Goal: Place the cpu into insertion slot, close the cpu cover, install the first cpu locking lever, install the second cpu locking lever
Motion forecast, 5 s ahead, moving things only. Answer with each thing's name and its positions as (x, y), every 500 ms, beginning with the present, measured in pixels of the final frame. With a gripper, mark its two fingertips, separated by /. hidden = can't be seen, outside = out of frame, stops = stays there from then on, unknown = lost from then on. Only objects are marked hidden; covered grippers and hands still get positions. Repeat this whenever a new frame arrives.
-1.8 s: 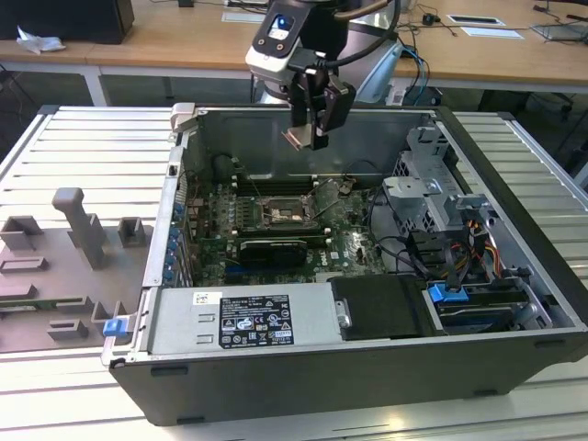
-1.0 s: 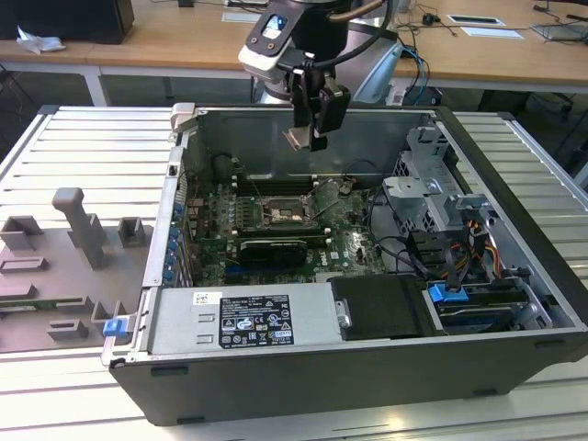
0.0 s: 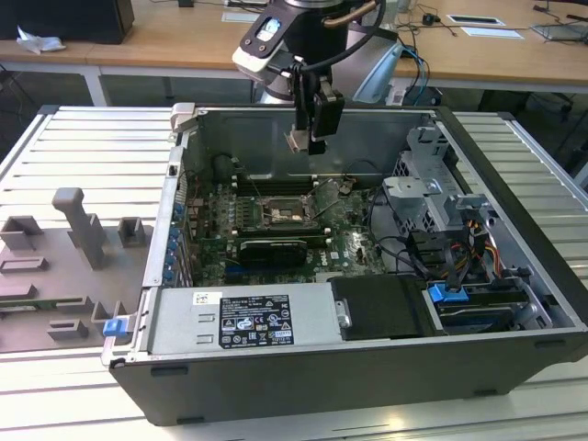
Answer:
silver CPU chip: (302, 141) (302, 142) (301, 143) (301, 145) (301, 146) (301, 148) (300, 150) (300, 151) (300, 153) stops
gripper: (315, 156)/(305, 136) (315, 157)/(305, 137) (315, 158)/(305, 139) (315, 160)/(305, 140) (315, 162)/(304, 142) (314, 163)/(304, 144) (314, 165)/(304, 145) (314, 167)/(304, 147) stops

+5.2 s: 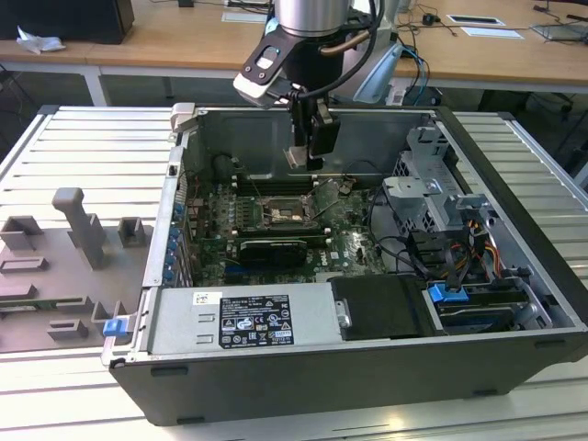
silver CPU chip: (300, 156) (300, 157) (300, 159) (299, 161) (299, 163) (299, 165) (299, 167) (296, 173) (291, 180) (290, 184) (290, 188)
gripper: (313, 172)/(303, 152) (313, 173)/(303, 154) (313, 174)/(303, 154) (313, 176)/(303, 156) (312, 178)/(303, 159) (311, 180)/(304, 160) (310, 182)/(305, 162) (306, 187)/(301, 166) (300, 193)/(296, 173) (299, 200)/(295, 179) (299, 203)/(294, 183)

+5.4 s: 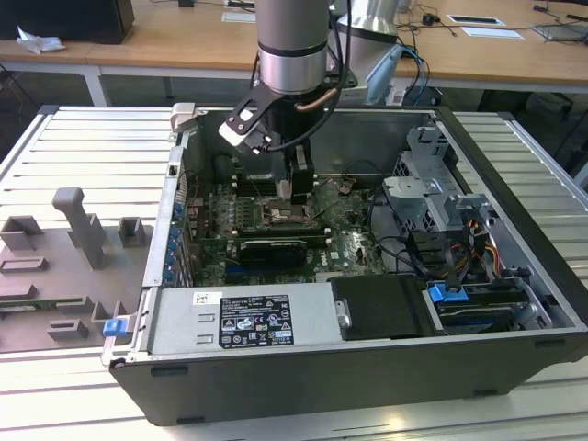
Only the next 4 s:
silver CPU chip: (290, 190) (290, 192) (290, 194) (289, 197) (288, 198) (286, 200) (285, 202) stops
gripper: (299, 205)/(294, 185) (299, 208)/(294, 188) (298, 210)/(294, 190) (298, 212)/(294, 191) (298, 213)/(294, 193) (293, 216)/(289, 196) (291, 215)/(288, 196) (291, 217)/(287, 198) (290, 220)/(287, 201)

